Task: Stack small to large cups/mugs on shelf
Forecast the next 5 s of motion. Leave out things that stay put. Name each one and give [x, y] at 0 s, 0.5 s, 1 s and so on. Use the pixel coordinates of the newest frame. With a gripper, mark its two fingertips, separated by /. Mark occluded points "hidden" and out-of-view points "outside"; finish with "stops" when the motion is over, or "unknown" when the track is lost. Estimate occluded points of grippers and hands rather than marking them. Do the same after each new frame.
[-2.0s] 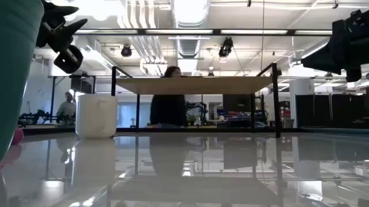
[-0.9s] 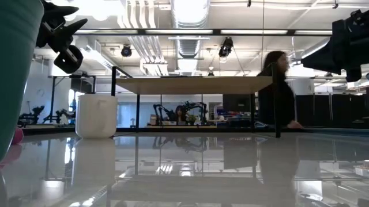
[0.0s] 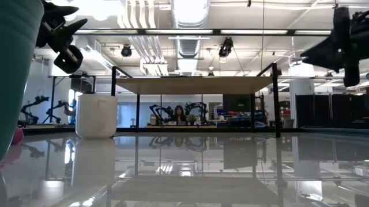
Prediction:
white mug: [96, 116] [96, 116] [96, 116] [96, 116] [96, 116] [96, 116] [95, 116] [97, 96] [117, 22] [141, 42] [150, 60]
robot's left gripper: [86, 26]/[80, 17] [85, 25]/[80, 17] outside outside [72, 58]/[75, 55] [78, 92]/[86, 92] [87, 107]/[96, 108] [89, 100]/[89, 100] [129, 13]/[129, 13] [149, 42]/[149, 42] [151, 67]/[151, 67]
robot's right gripper: [300, 55]/[301, 59] [299, 50]/[299, 56] [299, 51]/[300, 56] [299, 50]/[300, 56] [299, 49]/[300, 55] [299, 49]/[300, 55] [299, 49]/[299, 55] [299, 49]/[299, 55] [299, 48]/[299, 54] [298, 43]/[298, 50] [297, 45]/[298, 51]

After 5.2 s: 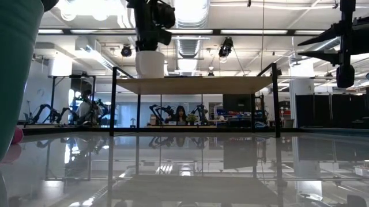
robot's left gripper: [149, 70]/[149, 70] [147, 68]/[147, 68] [144, 71]/[144, 71] [142, 65]/[144, 64] [130, 20]/[130, 17] [120, 22]/[121, 18] [115, 14]/[116, 9] [113, 12]/[113, 7] [111, 31]/[111, 27] [106, 38]/[106, 35] [106, 38]/[106, 34]
robot's right gripper: [297, 46]/[297, 52] [296, 49]/[296, 55] [296, 49]/[296, 55] [296, 49]/[296, 55] [296, 49]/[296, 55] outside outside [317, 3]/[321, 9] outside outside outside

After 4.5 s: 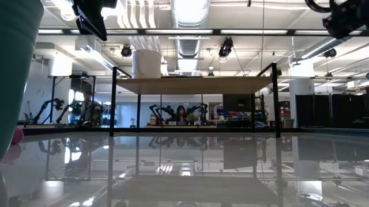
wide teal mug: hidden hidden [349, 55] [306, 55] [251, 55] [196, 55] [191, 59] [187, 62] stops
robot's left gripper: [106, 38]/[106, 35] [106, 38]/[106, 34] [106, 41]/[106, 37] [97, 58]/[98, 55] [101, 59]/[101, 56] [102, 56]/[102, 53] [103, 55]/[103, 52] [101, 53]/[102, 50] [105, 55]/[106, 52] [105, 56]/[106, 53] [104, 58]/[105, 55]
robot's right gripper: outside outside outside [273, 20]/[274, 21] [216, 38]/[217, 38] [209, 57]/[210, 58] [204, 61]/[205, 61] [198, 54]/[204, 57] [214, 26]/[220, 31] [204, 47]/[204, 47] [192, 50]/[192, 50]

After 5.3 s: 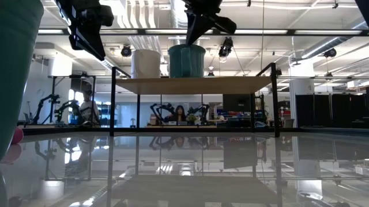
tall green plastic cup: [9, 75] [9, 75] [9, 75] [9, 75] [9, 75] [9, 75] [9, 75] [9, 78] [9, 82] [9, 87] [9, 94]
robot's left gripper: [104, 58]/[105, 55] [104, 58]/[105, 55] [104, 58]/[105, 55] [100, 45]/[100, 40] [95, 39]/[96, 33] [101, 12]/[102, 3] outside outside outside outside outside
robot's right gripper: [188, 44]/[188, 44] [193, 46]/[193, 46] [189, 50]/[189, 50] [207, 29]/[208, 30] [222, 4]/[231, 11] outside/[252, 6] outside outside outside outside outside

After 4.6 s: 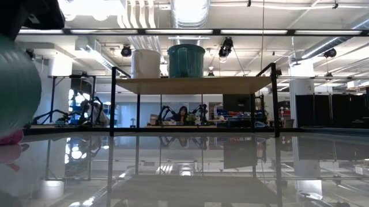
tall green plastic cup: [9, 87] [9, 96] [9, 103] [16, 105] [29, 104] [42, 103] [46, 103] [63, 103] [83, 103] [94, 83] [194, 4]
robot's right gripper: outside outside outside outside outside/[327, 3] outside/[331, 3] outside/[331, 4] outside/[331, 4] outside/[331, 4] outside/[332, 6] outside/[324, 11]

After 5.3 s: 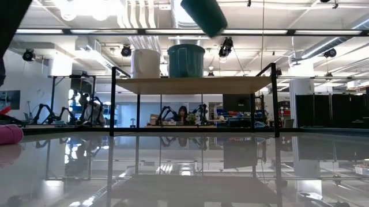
tall green plastic cup: [204, 12] [216, 45] [224, 47] [228, 46] [227, 50] [225, 56] [230, 56] [235, 56] [238, 56] [236, 56] [231, 57]
robot's left gripper: outside [213, 28]/[213, 28] [220, 32]/[220, 32] [224, 31]/[224, 31] [226, 30]/[226, 30] [227, 40]/[228, 38] [233, 35]/[233, 35] [236, 32]/[236, 32] [236, 32]/[237, 31] [234, 34]/[235, 33] [231, 32]/[231, 31]
robot's right gripper: outside/[322, 2] outside [257, 18]/[257, 18] [245, 44]/[245, 44] [243, 54]/[243, 54] [244, 56]/[244, 56] [249, 51]/[249, 51] [255, 57]/[255, 57] [248, 58]/[248, 58] [249, 59]/[249, 59] [244, 60]/[244, 60]

